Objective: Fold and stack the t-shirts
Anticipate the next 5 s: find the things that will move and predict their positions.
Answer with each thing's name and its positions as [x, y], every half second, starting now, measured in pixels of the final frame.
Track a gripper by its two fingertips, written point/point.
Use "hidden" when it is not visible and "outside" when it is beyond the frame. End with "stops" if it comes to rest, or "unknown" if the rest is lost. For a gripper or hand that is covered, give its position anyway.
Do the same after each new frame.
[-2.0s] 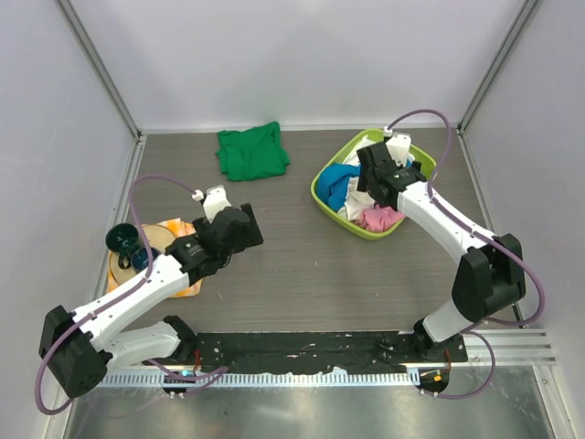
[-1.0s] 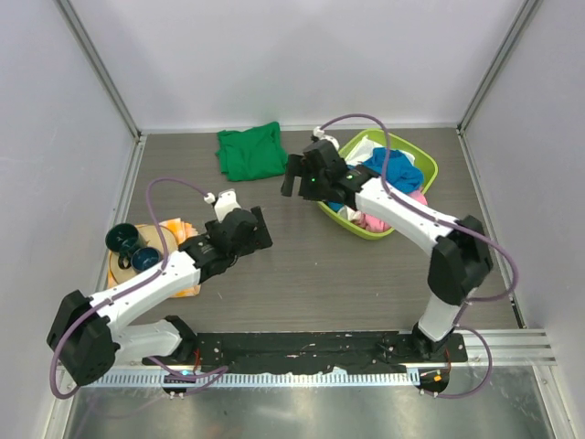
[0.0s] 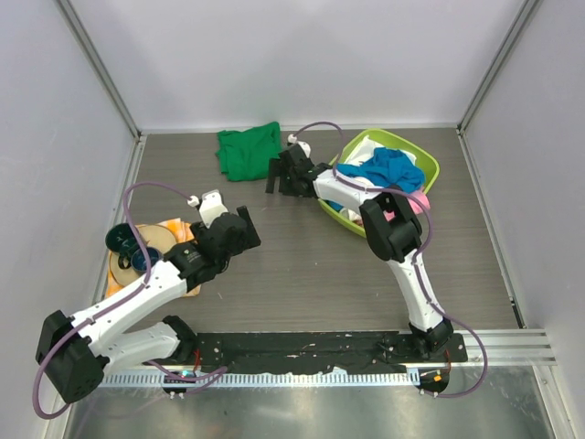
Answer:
lime green plastic basket: [378, 184] [399, 184] [420, 184] [437, 185] [437, 185] [440, 181] [447, 165] [448, 152] stops
blue t-shirt: [378, 175] [398, 172] [418, 170] [435, 168] [435, 168] [438, 164] [446, 149] [449, 141] [444, 146] [441, 151] [440, 151]
white printed t-shirt: [368, 178] [387, 179] [407, 180] [422, 180] [422, 180] [425, 176] [433, 161] [435, 149] stops
pink t-shirt: [396, 209] [424, 204] [453, 199] [476, 195] [476, 195] [479, 190] [484, 175] [482, 164] stops
robot's left gripper: [223, 240]/[254, 230] [227, 241]/[257, 231] [228, 238]/[258, 228] [229, 239]/[260, 229] [234, 244]/[265, 236] [234, 241]/[265, 234] stops
robot's right gripper: [270, 189]/[296, 192] [321, 195]/[347, 201] [341, 202]/[370, 209] [358, 218]/[388, 227] [379, 234]/[410, 246] [395, 234]/[423, 247] [399, 212]/[426, 224] [392, 189]/[419, 199] [402, 115]/[433, 130] [400, 151]/[424, 162] [422, 158]/[424, 159]

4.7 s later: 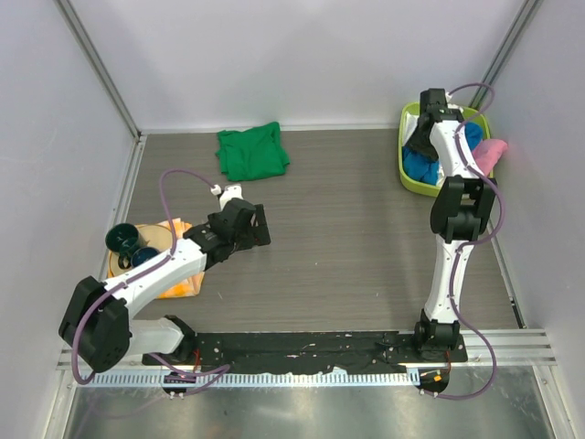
blue t-shirt: [441, 151] [440, 151] [385, 111] [373, 151] [361, 193] [350, 236] [350, 238] [350, 235] [351, 235] [338, 232] [356, 243]
robot's left gripper: [235, 239]/[266, 233] [236, 239]/[266, 233] [235, 238]/[265, 231] [231, 234]/[262, 227] [244, 237]/[274, 230] [244, 236]/[274, 229] [244, 237]/[274, 230] [244, 237]/[274, 230] [242, 237]/[272, 230] [240, 235]/[271, 228] [246, 229]/[276, 222]
robot's right gripper: [414, 153]/[429, 161] [420, 153]/[421, 154] [385, 81]/[386, 82] [346, 207]/[377, 211] [337, 187]/[366, 190] [320, 205]/[338, 205] [315, 229]/[333, 227] [315, 233]/[331, 231] [329, 227]/[329, 226] [320, 204]/[320, 204] [431, 202]/[431, 203]

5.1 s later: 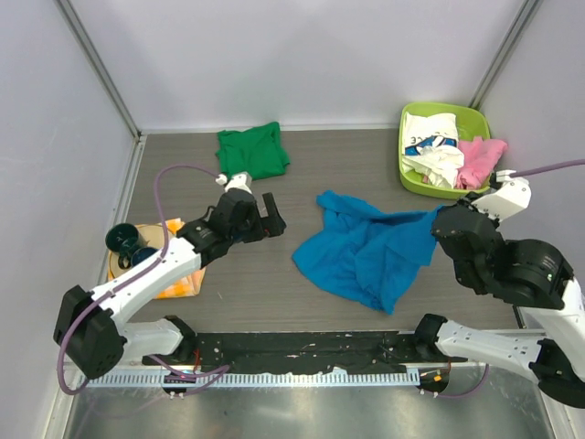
blue t-shirt: [367, 249] [366, 253] [368, 254] [371, 254] [372, 253] [373, 253] [373, 252] [372, 252] [360, 250] [357, 239] [363, 248]
robot's left gripper: [255, 230]/[285, 224] [287, 253]/[317, 253] [305, 258]/[333, 259] [321, 281]/[326, 282] [329, 309]/[330, 309] [300, 280]/[329, 284] [311, 269]/[337, 271] [330, 259]/[331, 259] [322, 304]/[323, 304] [381, 306]/[394, 311] [332, 274]/[368, 284]
robot's right gripper: [441, 209]/[441, 209] [431, 209]/[431, 209] [404, 215]/[405, 215] [398, 208]/[398, 208] [385, 189]/[385, 189] [381, 186]/[381, 186] [383, 186]/[383, 186] [384, 188]/[384, 188] [359, 160]/[359, 160] [359, 149]/[366, 150] [370, 144]/[401, 150]

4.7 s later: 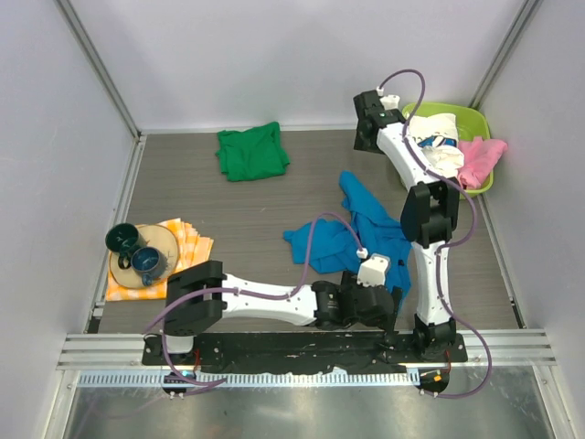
blue t-shirt: [360, 246] [367, 250] [367, 250] [367, 250] [350, 254] [328, 259] [307, 265] stops
robot's left gripper: [362, 302]/[395, 315] [280, 250]/[315, 250] [281, 266]/[311, 266] [288, 259]/[304, 258] [297, 251]/[297, 251] [279, 222]/[279, 222] [232, 217]/[232, 217] [238, 256]/[238, 256] [225, 273]/[226, 273] [219, 283]/[219, 282] [219, 283]/[219, 282]
robot's right gripper: [367, 150]/[395, 154] [368, 164]/[401, 171] [355, 194]/[387, 198] [357, 195]/[389, 200] [358, 196]/[389, 200] [358, 198]/[389, 202] [352, 200]/[382, 204] [299, 235]/[327, 225] [263, 242]/[286, 227] [252, 236]/[270, 223] [246, 237]/[260, 225]

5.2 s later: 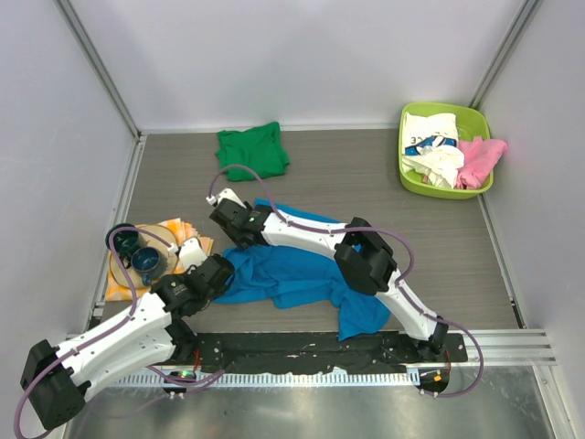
blue t-shirt: [305, 265] [305, 265] [305, 265] [308, 264] [320, 255] [337, 253] [350, 253] [337, 262] [316, 267] [310, 242] [307, 211]
robot's left gripper: [218, 283]/[219, 283] [218, 282]/[218, 282] [218, 283]/[218, 282] [223, 270]/[223, 270] [221, 209]/[221, 209] [119, 195]/[119, 195] [121, 204]/[121, 204] [221, 187]/[222, 187] [210, 209]/[210, 209] [207, 162]/[207, 162] [201, 145]/[201, 145]
robot's right gripper: [246, 239]/[259, 228] [254, 237]/[263, 230] [260, 231]/[260, 231] [282, 208]/[282, 208] [374, 154]/[375, 154] [517, 131]/[518, 131] [564, 135]/[564, 135] [388, 116]/[389, 116] [386, 148]/[386, 148] [394, 126]/[394, 126] [390, 116]/[390, 116]

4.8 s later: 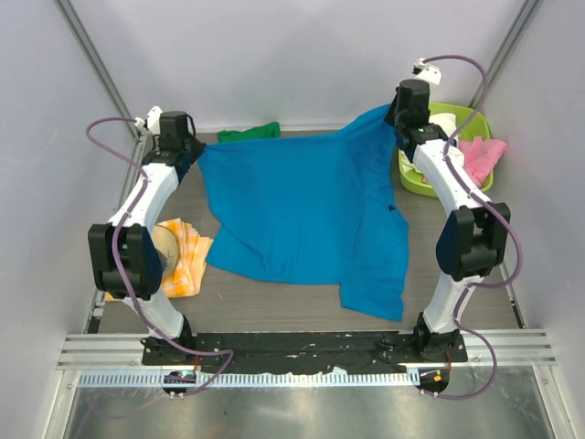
robot's left gripper: [198, 147]/[198, 147] [201, 143]/[210, 134] [185, 145]/[206, 123] [199, 245]/[225, 227] [207, 269]/[220, 257] [212, 267]/[222, 257] [208, 260]/[216, 252] [208, 260]/[208, 260] [214, 258]/[214, 258] [213, 265]/[214, 265] [205, 274]/[205, 274]
robot's right gripper: [396, 109]/[397, 109] [385, 117]/[388, 118] [386, 110]/[416, 121] [376, 181]/[411, 190] [368, 202]/[402, 209] [367, 206]/[401, 213] [365, 206]/[399, 212] [361, 207]/[395, 213] [363, 227]/[396, 232] [363, 241]/[396, 246] [368, 274]/[400, 281]

